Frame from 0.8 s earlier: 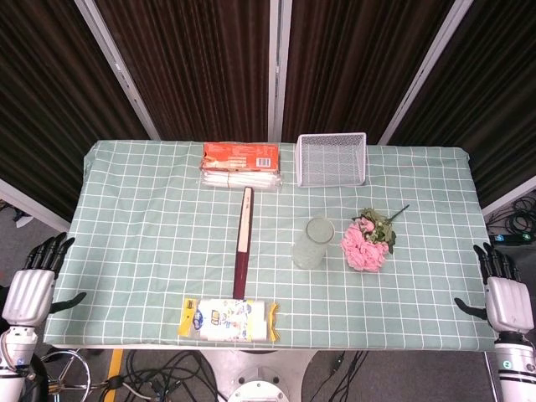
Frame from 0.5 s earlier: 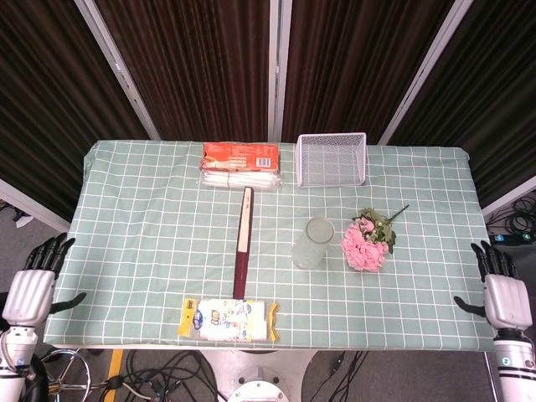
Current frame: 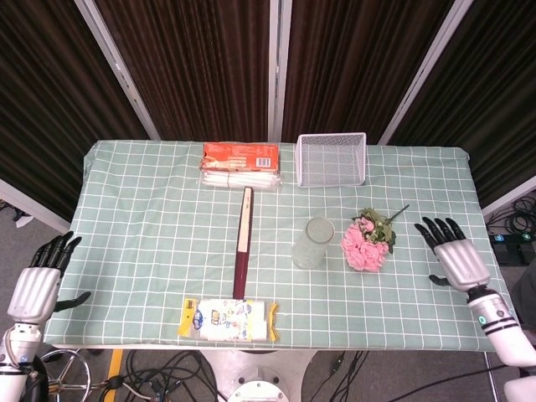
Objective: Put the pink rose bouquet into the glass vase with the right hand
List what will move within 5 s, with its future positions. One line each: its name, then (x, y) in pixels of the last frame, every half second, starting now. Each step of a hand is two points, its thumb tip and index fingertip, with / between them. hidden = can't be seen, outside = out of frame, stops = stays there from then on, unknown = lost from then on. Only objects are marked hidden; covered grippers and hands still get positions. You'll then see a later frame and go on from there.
pink rose bouquet: (369, 240) (369, 240) (369, 240) (369, 240) (371, 243) (388, 220) (391, 195) (363, 196) (346, 204) (336, 215) (337, 221)
left robot hand: (90, 293)/(81, 238) (85, 292)/(75, 238) (84, 294)/(73, 239) (82, 294)/(70, 239) (81, 294)/(70, 238) (84, 294)/(73, 238) (86, 294)/(77, 238) (84, 295)/(74, 239) (82, 295)/(71, 239) stops
right robot hand: (430, 276)/(415, 224) (403, 265)/(378, 219) (383, 253)/(353, 210) (374, 256)/(345, 217) (376, 251)/(358, 226) (395, 234)/(379, 199) (409, 207)/(390, 166) (383, 209)/(370, 169) (362, 218)/(348, 177) (349, 231)/(326, 179) (353, 242)/(329, 177)

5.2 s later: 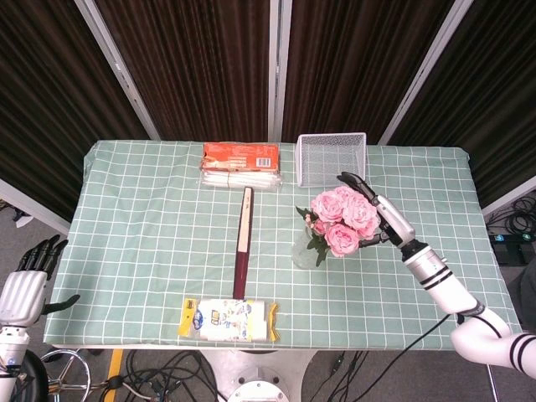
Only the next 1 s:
right robot hand: (358, 245)/(338, 177) (399, 258)/(388, 195) (444, 280)/(446, 224)

